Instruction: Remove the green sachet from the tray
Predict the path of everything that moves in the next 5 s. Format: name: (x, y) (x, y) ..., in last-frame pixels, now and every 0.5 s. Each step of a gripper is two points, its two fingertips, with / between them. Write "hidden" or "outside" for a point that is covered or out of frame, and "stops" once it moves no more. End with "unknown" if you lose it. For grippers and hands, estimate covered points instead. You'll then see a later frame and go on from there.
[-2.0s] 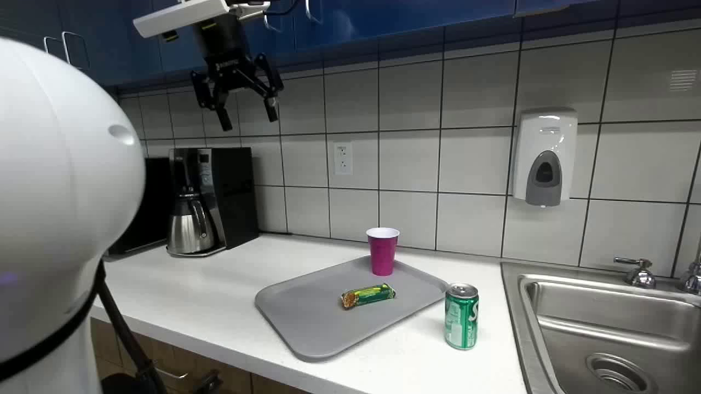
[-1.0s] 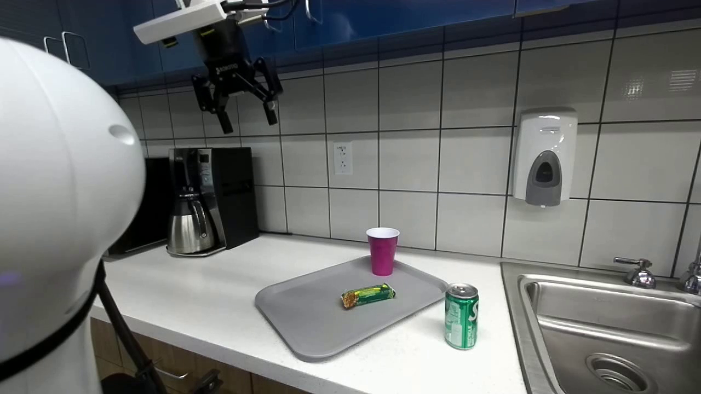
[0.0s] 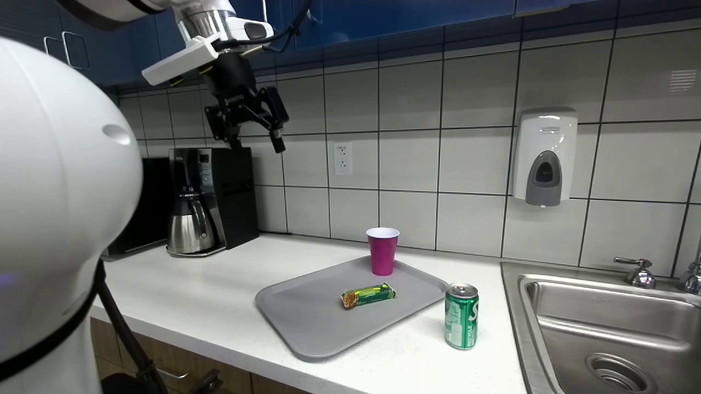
gripper: (282, 151)/(244, 160) (293, 167)/(259, 173) (303, 187)/(273, 190) (311, 206)/(287, 208) (318, 220)/(298, 221) (336, 233)/(317, 230) (349, 248)/(331, 241) (355, 263)/(339, 254) (359, 275)/(346, 264) (366, 285)/(353, 274) (373, 291)/(361, 279)

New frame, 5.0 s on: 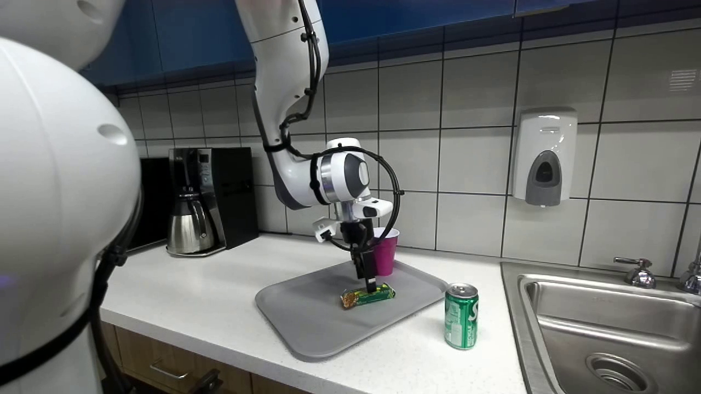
green snack sachet: (367, 296) (367, 295) (367, 295) (366, 294) (352, 282) (337, 270) (310, 262) (289, 260) (268, 260) (250, 261) (246, 271)
gripper: (373, 291)/(361, 279) (375, 296)/(364, 283) (374, 301)/(365, 289) (374, 299)/(369, 293) (365, 292)/(360, 286) (343, 274)/(338, 269) (318, 265)/(312, 260) (288, 257)/(281, 253) (266, 255)/(260, 252) (255, 264)/(248, 261) (254, 272)/(246, 270)

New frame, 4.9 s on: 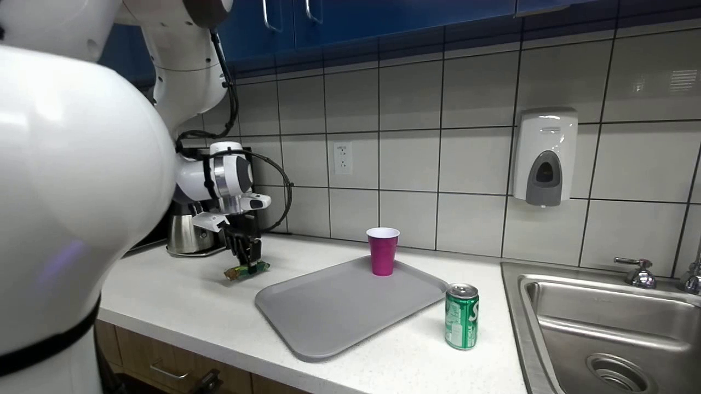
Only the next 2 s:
gripper: (254, 272)/(246, 269) (258, 271)/(243, 267) (261, 256)/(243, 251) (263, 243)/(244, 238) (265, 241)/(246, 237)

